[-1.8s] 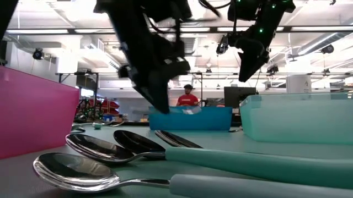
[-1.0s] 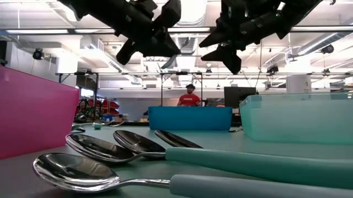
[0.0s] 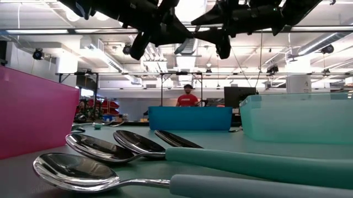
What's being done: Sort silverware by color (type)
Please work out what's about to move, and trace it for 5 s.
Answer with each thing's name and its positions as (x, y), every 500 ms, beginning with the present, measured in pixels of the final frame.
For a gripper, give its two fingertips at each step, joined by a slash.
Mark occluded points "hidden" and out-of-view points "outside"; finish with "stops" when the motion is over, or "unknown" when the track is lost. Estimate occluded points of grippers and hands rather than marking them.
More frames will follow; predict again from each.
gray-handled spoon: (185, 42) (193, 52) (201, 63) (209, 74) (206, 95) hidden hidden hidden hidden hidden hidden
robot's left gripper: (189, 39)/(190, 38) (191, 36)/(192, 34) (187, 37)/(189, 35) (185, 40)/(187, 38) (185, 41)/(186, 40) (182, 57)/(183, 56) (174, 60)/(173, 57) (195, 62)/(195, 59) (223, 113)/(223, 111) (224, 120)/(223, 119) (232, 117)/(232, 111)
robot's right gripper: (191, 25)/(191, 35) (190, 29)/(191, 30) (194, 39)/(195, 40) (207, 57)/(207, 57) (202, 82)/(203, 82) (204, 81)/(208, 80) (211, 62)/(215, 65) (233, 52)/(234, 58) (268, 55)/(267, 58) (272, 55)/(271, 57) (275, 55)/(273, 58)

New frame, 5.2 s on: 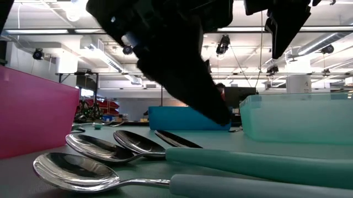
all-metal spoon: (240, 150) (240, 150) (240, 149) (236, 143) (218, 125) hidden hidden hidden hidden hidden hidden
robot's left gripper: (228, 122)/(229, 119) (246, 155)/(255, 157) (215, 193)/outside (214, 189)/(214, 189) (211, 106)/(211, 106) (107, 25)/(107, 25) outside outside outside outside outside
robot's right gripper: (278, 56)/(276, 58) (281, 56)/(278, 58) (284, 57)/(281, 59) (284, 57)/(281, 59) (285, 57)/(283, 58) (285, 57)/(283, 58) (263, 37)/(261, 45) (251, 39)/(249, 52) (218, 111)/(217, 115) (187, 147)/(189, 143) (178, 120)/(183, 120)

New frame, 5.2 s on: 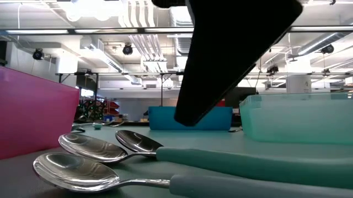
green-handled spoon: (207, 160) (207, 160) (199, 159) (218, 87) (273, 61) (325, 91) hidden hidden hidden hidden hidden
all-metal spoon: (231, 155) (229, 155) (228, 155) (228, 155) (228, 155) (228, 155) (228, 155) (228, 155) (226, 153) (223, 152) (206, 94)
gray-handled spoon: (193, 182) (193, 182) (193, 182) (186, 185) (182, 188) stops
robot's right gripper: (183, 121)/(188, 123) (204, 168)/(207, 160) (209, 179)/(210, 176) (217, 83)/(217, 85) (272, 54)/(272, 54) (317, 94)/(318, 92) (255, 24)/(255, 45) (218, 120)/(218, 123) (200, 155)/(203, 147) (208, 172)/(209, 169) (193, 81)/(193, 81)

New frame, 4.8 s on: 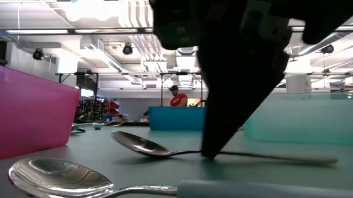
all-metal spoon: (222, 151) (183, 8) hidden (138, 1) (95, 11) (51, 21) hidden hidden hidden hidden hidden
gray-handled spoon: (182, 188) (182, 188) (182, 188) (182, 188) (182, 188) (182, 188) (182, 188) (182, 188) (182, 188) (184, 184) (189, 178)
robot's right gripper: (207, 153)/(207, 153) (167, 11)/(167, 11) outside outside outside outside (166, 24)/(174, 46) (219, 23)/(223, 63) outside/(276, 192) outside outside

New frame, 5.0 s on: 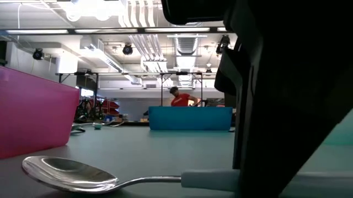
gray-handled spoon: (189, 178) (186, 99) (184, 21) hidden hidden (149, 7) (147, 6) (156, 43) (175, 79) (179, 102) hidden
robot's left gripper: outside outside outside outside outside outside outside (150, 30)/(150, 30) (165, 74)/(165, 74) (180, 86)/(182, 86) (184, 78)/(186, 75)
robot's right gripper: outside (178, 42)/(179, 44) (176, 3)/(177, 3) (165, 1)/(166, 1) outside outside outside (206, 28)/(206, 28) (223, 65)/(223, 65) (222, 72)/(222, 72) (233, 78)/(233, 78)

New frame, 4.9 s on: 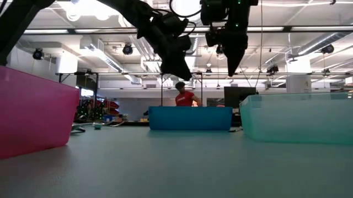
robot's left gripper: (187, 79)/(189, 77) (154, 83)/(154, 80) (115, 48)/(117, 43) (108, 27)/(109, 22) stops
robot's right gripper: (231, 76)/(231, 76) (246, 94)/(246, 94) (245, 116)/(242, 116) (243, 124)/(239, 123) (239, 126)/(235, 125) (239, 128)/(235, 127) (234, 117)/(230, 116) (246, 123)/(243, 122) (250, 129)/(248, 129) (258, 129)/(256, 129) (259, 128)/(261, 128)

